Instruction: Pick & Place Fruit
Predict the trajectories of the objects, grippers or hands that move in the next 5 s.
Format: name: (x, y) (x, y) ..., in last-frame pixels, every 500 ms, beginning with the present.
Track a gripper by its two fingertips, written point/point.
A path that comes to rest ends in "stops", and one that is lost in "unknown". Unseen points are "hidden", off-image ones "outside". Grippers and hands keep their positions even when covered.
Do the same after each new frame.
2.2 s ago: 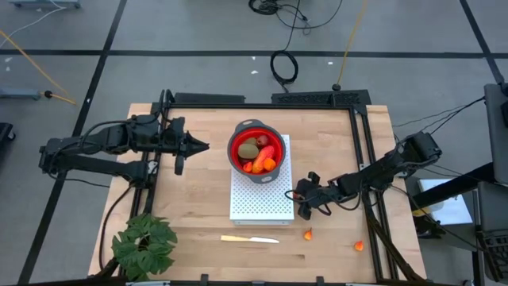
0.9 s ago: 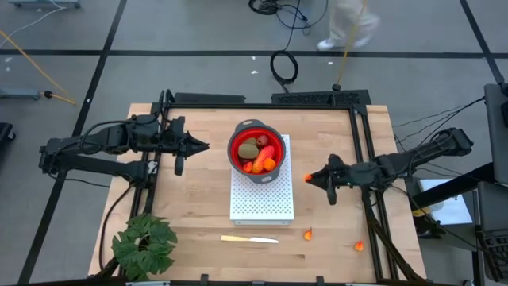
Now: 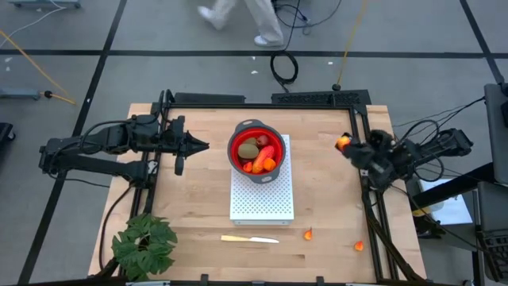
small orange pepper: (343, 142) (348, 141) (329, 160) (307, 153) (286, 148) (267, 147) (256, 143) stops
robot's left gripper: (209, 145)/(209, 146) (210, 145)/(210, 146) (210, 145)/(210, 146) (217, 140)/(217, 140) (238, 140)/(238, 145) (249, 136)/(250, 143) (257, 135)/(257, 143) (257, 137)/(257, 147) stops
robot's right gripper: (343, 145)/(340, 143) (347, 144)/(344, 142) (329, 163)/(327, 159) (306, 154)/(308, 150) (285, 148)/(287, 145) (269, 147)/(270, 143) (257, 143)/(258, 139) (257, 142)/(258, 139) (256, 142)/(258, 138) (256, 142)/(258, 138) (256, 146)/(259, 138)

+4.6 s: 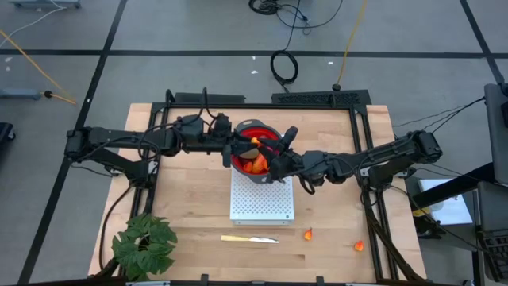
small orange pepper: (256, 141) (256, 141) (253, 141) (252, 140) (250, 135) stops
robot's left gripper: (257, 141)/(257, 144) (257, 141)/(257, 144) (253, 140)/(254, 142) (252, 138)/(253, 141) (250, 132)/(251, 137) (253, 131)/(254, 136) (253, 129)/(255, 133) (250, 129)/(252, 133) (251, 132)/(253, 136) stops
robot's right gripper: (256, 143)/(258, 138) (257, 147)/(260, 139) (276, 148)/(280, 140) (290, 158)/(290, 157) (297, 162)/(297, 162) (296, 164)/(296, 164) stops

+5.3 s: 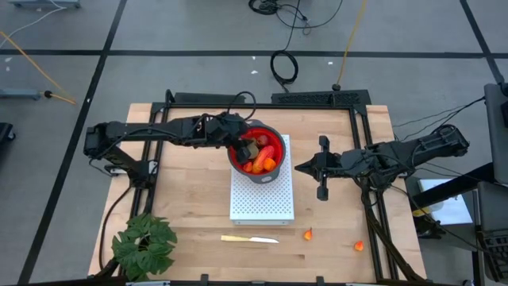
robot's left gripper: (248, 132)/(253, 140) (230, 123)/(234, 130) (229, 130)/(229, 130) (230, 132)/(230, 133) (232, 139)/(233, 140) (231, 153)/(231, 153) (214, 157)/(214, 158) (207, 158)/(207, 159) stops
robot's right gripper: (295, 167)/(295, 167) (304, 189)/(304, 189) (321, 215)/(321, 215) (353, 237)/(353, 237) (367, 233)/(367, 233) (366, 242)/(366, 242) (370, 243)/(364, 241) (370, 252)/(357, 245) (366, 250)/(354, 242) (365, 251)/(351, 245) (361, 247)/(347, 245)

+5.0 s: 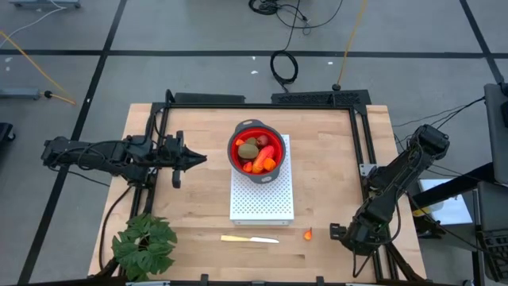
robot's right gripper: (361, 247)/(347, 245) (361, 246)/(347, 244) (344, 245)/(331, 240) (353, 258)/(340, 250) (362, 257)/(350, 248) (365, 253)/(353, 245) (366, 252)/(354, 243) (365, 249)/(356, 242) (360, 245)/(355, 240) (352, 241)/(347, 237) (330, 242)/(326, 237)

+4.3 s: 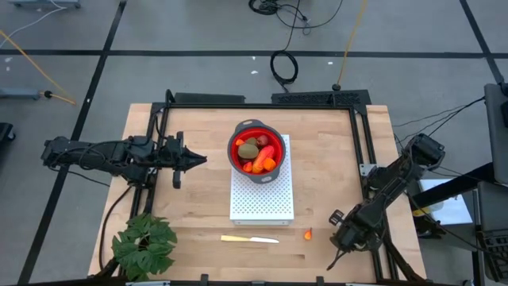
small orange pepper: hidden hidden hidden (294, 226) (308, 198) (315, 171) (311, 147) (303, 137) (288, 147) (274, 152) (265, 155)
robot's right gripper: (357, 241)/(352, 237) (338, 242)/(333, 237) (316, 243)/(313, 237) (297, 231)/(293, 224) (302, 202)/(296, 195) (322, 179)/(316, 172) (306, 146)/(305, 142) (313, 130)/(313, 130) (286, 155)/(288, 149) (273, 154)/(274, 148) (265, 158)/(266, 152)

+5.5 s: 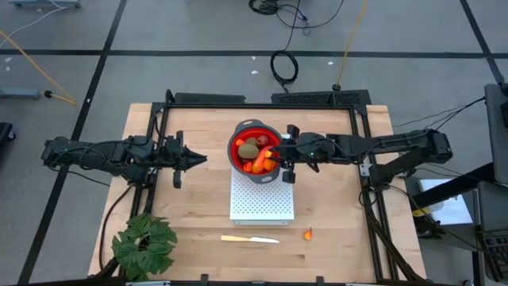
robot's right gripper: (268, 157)/(269, 151) (268, 156)/(269, 149) (268, 156)/(269, 147) (270, 178)/(270, 172) (291, 220)/(291, 220) (313, 245)/(313, 245) (312, 245)/(311, 243) (317, 248)/(310, 238) (311, 242)/(305, 230) stops

